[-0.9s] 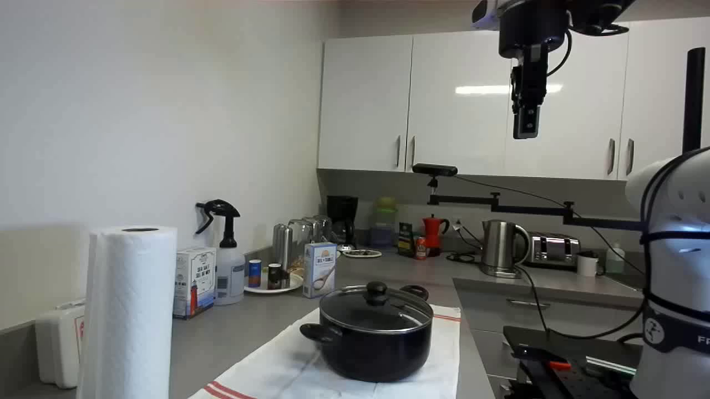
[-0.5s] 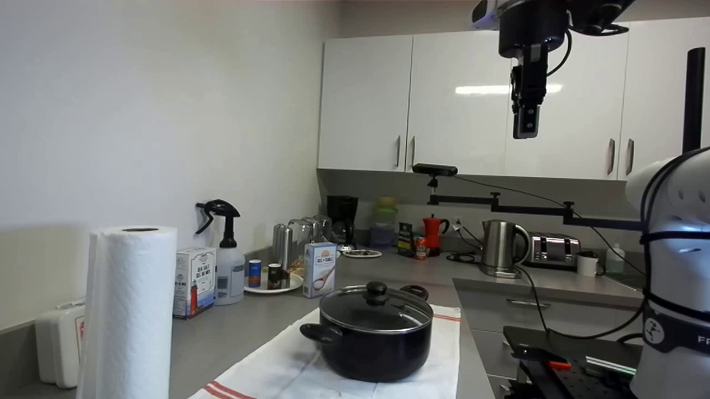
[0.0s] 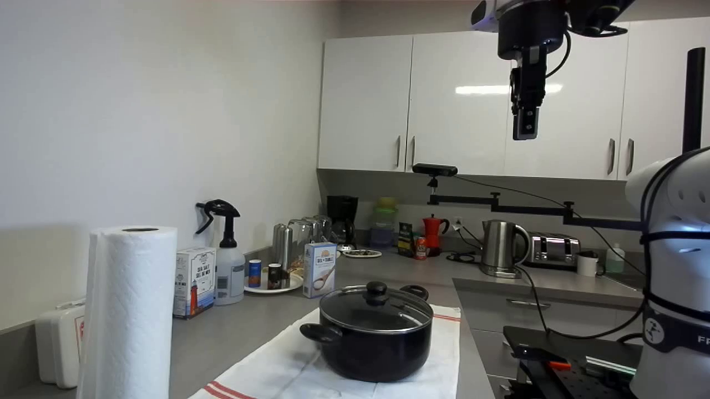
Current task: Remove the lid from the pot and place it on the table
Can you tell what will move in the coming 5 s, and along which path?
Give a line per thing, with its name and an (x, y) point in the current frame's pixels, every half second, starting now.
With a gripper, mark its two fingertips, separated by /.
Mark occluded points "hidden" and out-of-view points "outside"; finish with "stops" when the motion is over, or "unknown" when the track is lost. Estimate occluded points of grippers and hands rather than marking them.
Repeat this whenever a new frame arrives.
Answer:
gripper: (517, 140)/(522, 141) (500, 157)/(499, 158) (471, 191)/(462, 191) (448, 218)/(435, 220) (428, 242)/(412, 246) (416, 261)/(398, 268) (404, 271)/(386, 279) (395, 276)/(376, 284) (390, 278)/(370, 287) (386, 282)/(367, 290) (379, 286)/(368, 291)

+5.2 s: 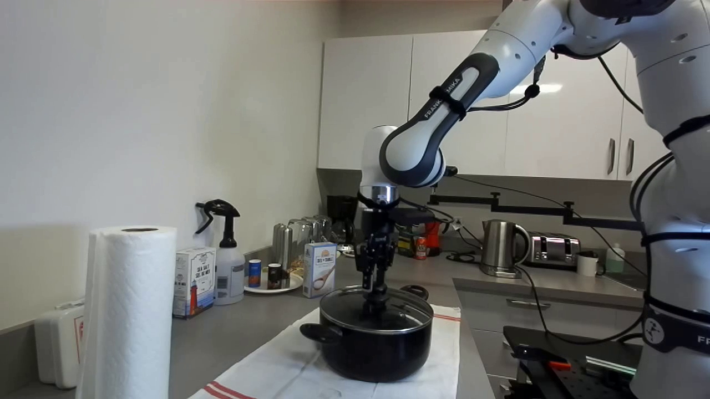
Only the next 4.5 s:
glass pot lid with black knob: (376, 308) (376, 304) (382, 304) (391, 317) (409, 350) (414, 374) (398, 384) (382, 394) (371, 398) (366, 398)
gripper: (379, 286)/(368, 291) (379, 282)/(368, 286) (382, 271)/(372, 274) (390, 285)/(383, 292) (400, 312)/(398, 325) (414, 350)/(419, 371) (404, 369)/(409, 393) (381, 390)/outside outside outside

